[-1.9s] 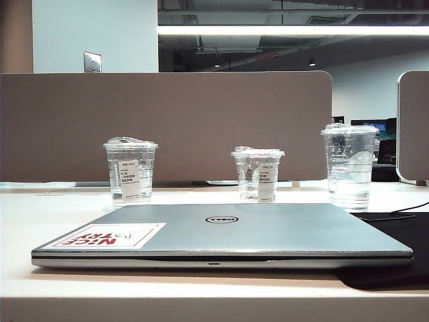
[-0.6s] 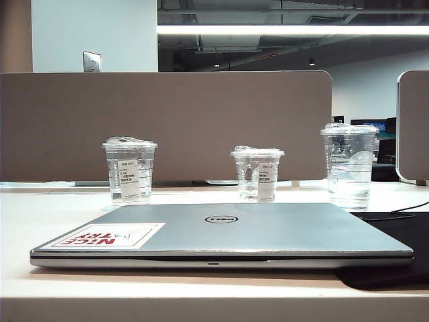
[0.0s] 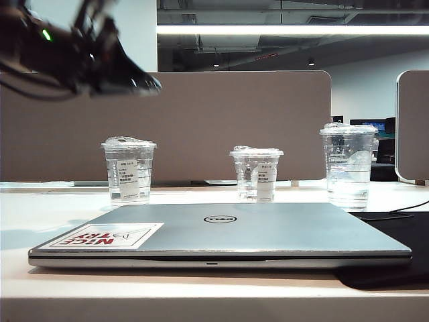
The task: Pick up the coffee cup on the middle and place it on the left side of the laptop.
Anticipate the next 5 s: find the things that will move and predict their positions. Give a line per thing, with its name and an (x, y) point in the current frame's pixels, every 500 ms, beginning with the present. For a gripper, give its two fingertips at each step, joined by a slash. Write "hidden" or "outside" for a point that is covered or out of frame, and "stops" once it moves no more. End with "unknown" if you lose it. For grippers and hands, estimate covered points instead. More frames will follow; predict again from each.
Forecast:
small clear lidded coffee cup: (257, 174) (257, 174) (257, 174) (257, 174) (257, 174) (257, 174) (257, 174) (257, 174) (257, 174) (257, 159) (253, 117)
robot's left gripper: (159, 90)/(160, 89) (207, 157)/(216, 156) (223, 183)/(251, 187) (228, 186)/(256, 188) (233, 192)/(261, 195) (239, 192)/(266, 195) (248, 191)/(274, 191) (250, 192)/(276, 189) (254, 190)/(271, 188) (257, 176)/(274, 173) (250, 129)/(268, 125)

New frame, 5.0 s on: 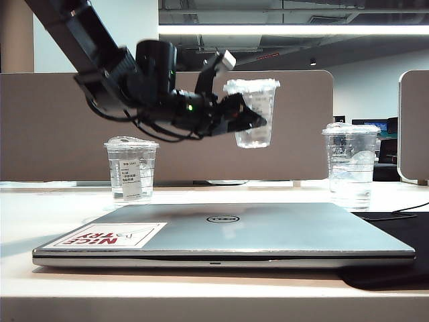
small clear lidded coffee cup: (253, 113) (189, 98) (108, 110) (45, 133) (44, 167) (48, 188) (51, 188) stops
robot's left gripper: (249, 125)/(267, 121) (184, 115)/(201, 110) (124, 99)/(144, 93) (31, 144)/(57, 141) (39, 177)/(65, 172) (44, 203)/(68, 198) (40, 205)/(74, 198) (14, 204)/(53, 199) outside/(5, 174) outside outside

